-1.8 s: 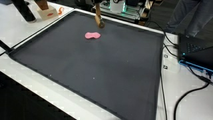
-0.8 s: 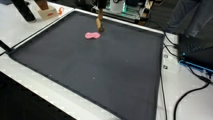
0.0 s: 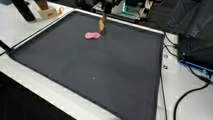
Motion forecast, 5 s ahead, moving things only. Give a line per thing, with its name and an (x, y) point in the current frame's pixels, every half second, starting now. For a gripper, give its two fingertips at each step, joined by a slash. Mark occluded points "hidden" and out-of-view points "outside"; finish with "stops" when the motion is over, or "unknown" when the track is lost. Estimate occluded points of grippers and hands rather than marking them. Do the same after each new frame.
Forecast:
wooden roller: (103, 24) (103, 25) (103, 26) (103, 27) (103, 28) (102, 26) (100, 24) (99, 15) (96, 5) (95, 2) (96, 6)
gripper: (102, 9)/(109, 11) (102, 11)/(109, 13) (102, 13)/(109, 15) (103, 14)/(110, 16) (103, 15)/(110, 17) (103, 15)/(110, 17) (100, 11)/(108, 13) outside outside outside outside

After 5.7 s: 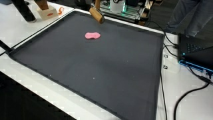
wooden roller: (97, 13) (96, 21) (95, 26) (94, 28) (93, 29) (92, 30) (91, 31) (90, 32) (89, 33) (87, 34) (85, 34)
gripper: outside (94, 9)/(100, 7) (92, 15)/(97, 12) (90, 17)/(95, 15) (90, 19)/(95, 16) (89, 19)/(94, 17) (87, 20)/(92, 18) (86, 20)/(91, 19) (85, 21)/(90, 20) (83, 22)/(89, 21) (81, 22)/(87, 21)

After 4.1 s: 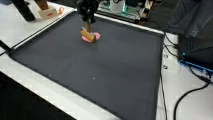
wooden roller: (88, 33) (86, 34) (85, 35) (81, 30) (81, 21) (81, 19) (81, 20) (78, 22) (75, 24) (73, 25) (72, 26)
gripper: (84, 21)/(90, 20) (82, 22)/(88, 21) (81, 22)/(87, 21) (77, 14)/(85, 14) (75, 2)/(85, 4) outside/(84, 1) (74, 3)/(83, 4) (70, 6)/(78, 6) (65, 9)/(73, 9) (62, 12)/(69, 11) (61, 13)/(68, 12)

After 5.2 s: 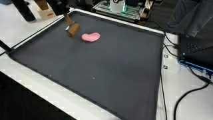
wooden roller: (72, 27) (72, 28) (72, 28) (73, 27) (74, 25) (83, 24) (89, 23) (90, 24) (95, 26) (98, 29) (101, 30)
gripper: (61, 13)/(68, 13) (62, 15)/(68, 14) (62, 15)/(69, 14) (62, 15)/(69, 14) (63, 11)/(71, 10) (73, 7)/(82, 7) (80, 7)/(89, 7) (81, 8)/(90, 8) (92, 11)/(100, 12) (96, 13)/(104, 15) (100, 15)/(108, 17)

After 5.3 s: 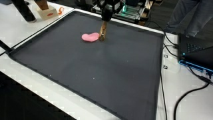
wooden roller: (103, 31) (104, 33) (104, 33) (103, 32) (102, 31) (98, 26) (92, 14) (91, 6) (92, 2) (94, 8) (97, 14)
gripper: (102, 16)/(109, 19) (103, 18)/(110, 20) (103, 19)/(110, 21) (103, 19)/(110, 21) (101, 17)/(109, 19) (95, 10)/(103, 12) outside outside outside outside outside

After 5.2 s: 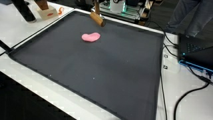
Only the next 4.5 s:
wooden roller: (98, 16) (96, 24) (95, 28) (94, 30) (91, 32) (90, 32) (90, 33) (88, 34) (87, 34) (85, 35)
gripper: (92, 0)/outside (91, 12)/(98, 10) (90, 17)/(96, 15) (89, 20)/(95, 17) (87, 21)/(92, 19) (86, 21)/(91, 19) (85, 22)/(91, 20) (84, 22)/(90, 20) (82, 23)/(89, 21) (81, 23)/(87, 21)

